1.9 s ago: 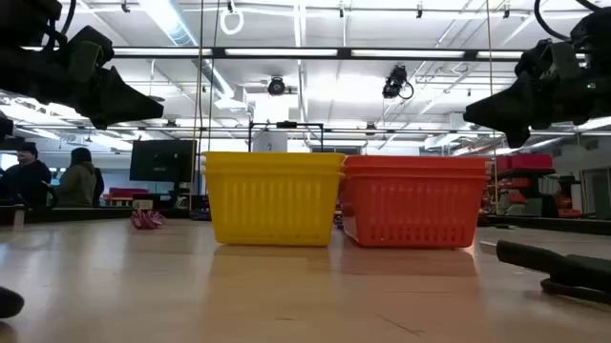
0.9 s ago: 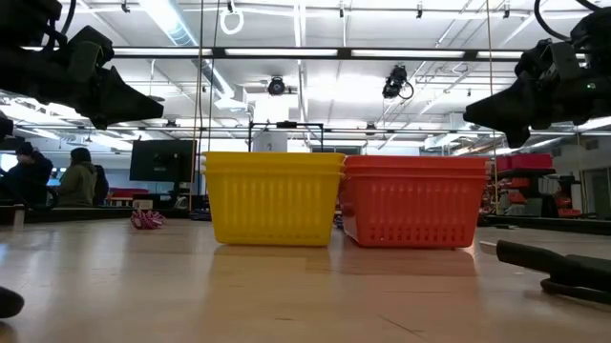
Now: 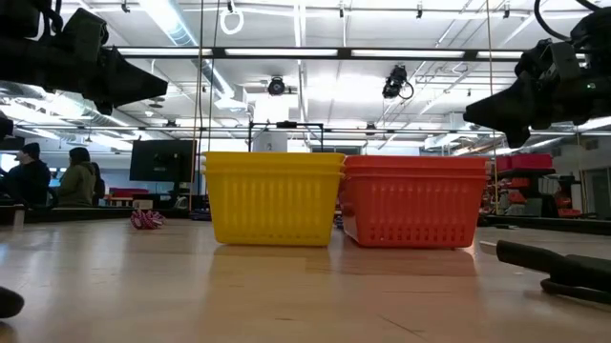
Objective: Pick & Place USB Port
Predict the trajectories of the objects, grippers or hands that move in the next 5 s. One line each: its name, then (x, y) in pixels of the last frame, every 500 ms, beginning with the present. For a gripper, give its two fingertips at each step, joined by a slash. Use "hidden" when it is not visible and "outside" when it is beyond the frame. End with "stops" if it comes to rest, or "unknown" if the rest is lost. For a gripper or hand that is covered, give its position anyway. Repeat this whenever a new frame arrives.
robot's left gripper: (167, 90)/(167, 85) (167, 84)/(168, 79) (165, 86)/(167, 81) (165, 77)/(167, 71) (165, 87)/(167, 81) stops
robot's right gripper: (467, 112)/(464, 118) (463, 72)/(462, 81) (477, 89)/(480, 97) (462, 11)/(468, 11) (424, 78)/(427, 71) (484, 151)/(489, 145) (465, 176)/(479, 175) (479, 201)/(497, 198) (486, 216)/(501, 212) (477, 208)/(477, 208) (472, 208)/(484, 205)

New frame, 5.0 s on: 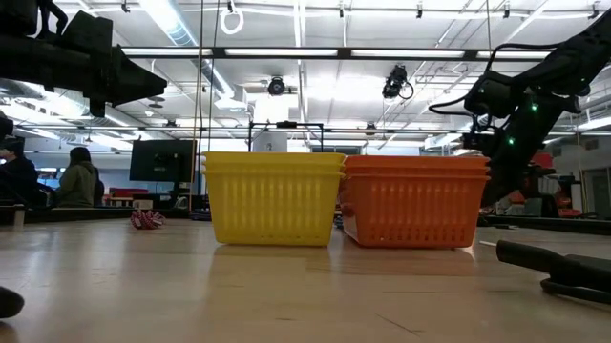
thin black USB cable: (476, 223) (475, 222) (475, 220) hidden (363, 118) (325, 68) (283, 37) (284, 20) (282, 15) (274, 19) (268, 30)
robot's left gripper: (164, 90)/(167, 85) (164, 91)/(167, 85) (164, 91)/(167, 85) (164, 91)/(167, 86) (167, 90)/(168, 83) (191, 54)/(189, 45) (256, 35)/(254, 27) (273, 21)/(272, 11) (274, 27)/(271, 11) (273, 16)/outside (296, 21)/(296, 15)
robot's right gripper: (472, 208)/(484, 205) (478, 217)/(493, 212) (487, 218)/(488, 218) (462, 202)/(463, 202) (390, 127)/(390, 127) (347, 59)/(348, 59) (312, 35)/(312, 36) (312, 17)/(312, 17) (311, 9)/(311, 10) (306, 11)/(306, 12) (300, 21)/(300, 22)

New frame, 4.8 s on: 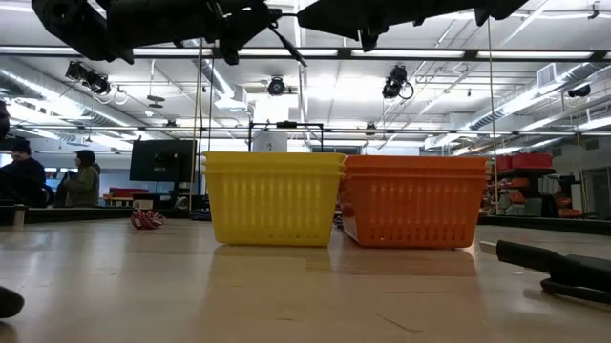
thin black USB cable: (270, 21) (264, 43) (258, 66) (253, 90) (267, 124) (282, 137) hidden hidden hidden hidden hidden
robot's left gripper: (283, 14)/outside (294, 11)/(294, 10) (283, 43)/(283, 42) (269, 96)/(269, 95) (298, 126)/(298, 125) (308, 152)/(309, 151) (310, 144)/(314, 131) (257, 132)/(260, 131) (162, 170)/(148, 175) (165, 180)/(145, 184) (157, 216)/(136, 220)
robot's right gripper: (299, 18)/(300, 19) (300, 22)/(301, 23) (327, 30)/(331, 33) (361, 46)/(368, 48) (355, 59)/(361, 61) (357, 63)/(362, 65) (358, 66)/(363, 67) (361, 72)/(366, 73) (360, 76)/(366, 77) (355, 76)/(361, 78) (355, 77)/(360, 79)

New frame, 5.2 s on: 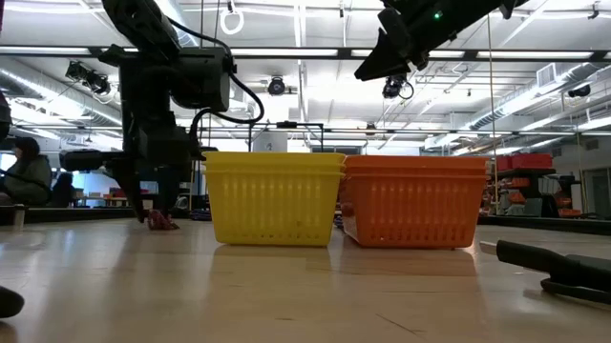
red coiled cable: (157, 220) (155, 221) (164, 188) (238, 52) (280, 24) (300, 26) (305, 42) (309, 39) (311, 34) (319, 36) (353, 49)
robot's left gripper: (163, 218)/(142, 221) (157, 228)/(154, 229) (198, 180)/(198, 181) (253, 17)/(253, 17) outside outside (309, 21)/(309, 21) (309, 12)/(309, 12) (312, 3)/(312, 2) (312, 5)/(312, 1) (294, 18)/(295, 14)
robot's right gripper: (355, 77)/(360, 79) (356, 79)/(361, 81) (357, 81)/(362, 83) (352, 77)/(357, 80) (323, 53)/(326, 59) (313, 40)/(316, 50) (313, 46)/(317, 55) (313, 41)/(316, 51) (313, 39)/(314, 43) (316, 44)/(316, 44) (360, 57)/(360, 57)

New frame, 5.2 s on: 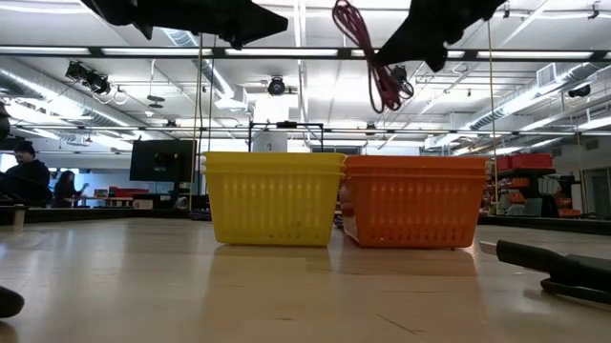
red coiled cable: (369, 56) (397, 50) (398, 90) (398, 123) (398, 125) hidden hidden hidden hidden hidden hidden
robot's left gripper: (287, 25)/(287, 21) (283, 30)/(283, 27) (282, 36)/(282, 33) (282, 36)/(282, 33) (282, 36)/(282, 33) (280, 45)/(280, 43) (247, 124)/(247, 128) (240, 156)/(241, 158) (235, 191)/(232, 193) (230, 204)/(226, 207) (231, 214)/(227, 217)
robot's right gripper: (378, 59)/(378, 59) (404, 51)/(404, 51) (408, 100)/(408, 100) (408, 130)/(408, 130) (407, 126)/(409, 134) (399, 122)/(405, 133) (370, 76)/(375, 86) (362, 74)/(366, 83) stops

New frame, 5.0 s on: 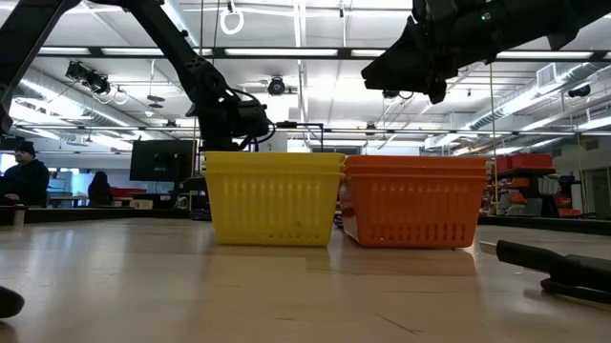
black coiled cable bundle: (218, 215) (221, 215) (214, 212) (251, 129) (261, 35) (303, 26) (328, 27) (339, 22) (345, 12) (343, 7) (348, 14)
robot's left gripper: (231, 214)/(227, 217) (233, 225)/(230, 228) (236, 214)/(236, 214) (262, 118)/(262, 118) (268, 16)/(268, 16) outside (342, 5)/(342, 5) outside outside outside outside
robot's right gripper: (363, 76)/(366, 85) (363, 75)/(365, 84) (363, 76)/(366, 86) (363, 88)/(367, 95) (357, 83)/(361, 89) (349, 48)/(352, 57) (351, 53)/(354, 60) (348, 11)/(349, 22) outside/(348, 7) outside (350, 4)/(350, 4)

